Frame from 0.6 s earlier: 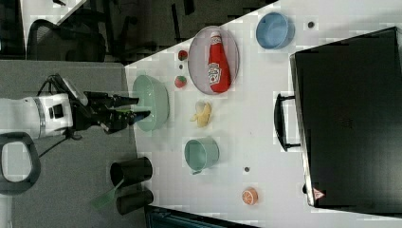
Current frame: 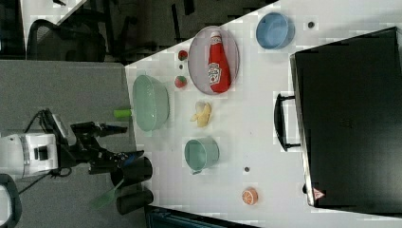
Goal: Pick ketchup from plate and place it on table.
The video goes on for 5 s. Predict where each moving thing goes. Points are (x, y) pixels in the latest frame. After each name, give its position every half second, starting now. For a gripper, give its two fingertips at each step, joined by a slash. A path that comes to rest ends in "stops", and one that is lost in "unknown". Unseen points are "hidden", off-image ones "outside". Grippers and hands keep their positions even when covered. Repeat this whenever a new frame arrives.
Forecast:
red ketchup bottle: (218, 65) (218, 65) (218, 65) (218, 65) (218, 65) (218, 65) (218, 65) (216, 64) (214, 63) (208, 76) (201, 92)
black robot gripper: (127, 129)/(144, 152) (149, 120)/(163, 135) (171, 110)/(182, 118) (192, 101)/(200, 101) (203, 90)/(211, 90) (214, 79)/(221, 79) (223, 70)/(229, 70) (221, 69)/(227, 68) (219, 67)/(225, 66) (213, 82)/(218, 81) (206, 100)/(212, 99)

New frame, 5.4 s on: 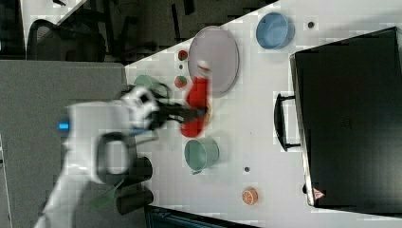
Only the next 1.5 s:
red ketchup bottle: (196, 103) (217, 112) (237, 121) (238, 118)
black robot gripper: (200, 113)/(207, 111) (222, 123)/(228, 120) (239, 130)/(246, 127) (200, 107)/(219, 111)

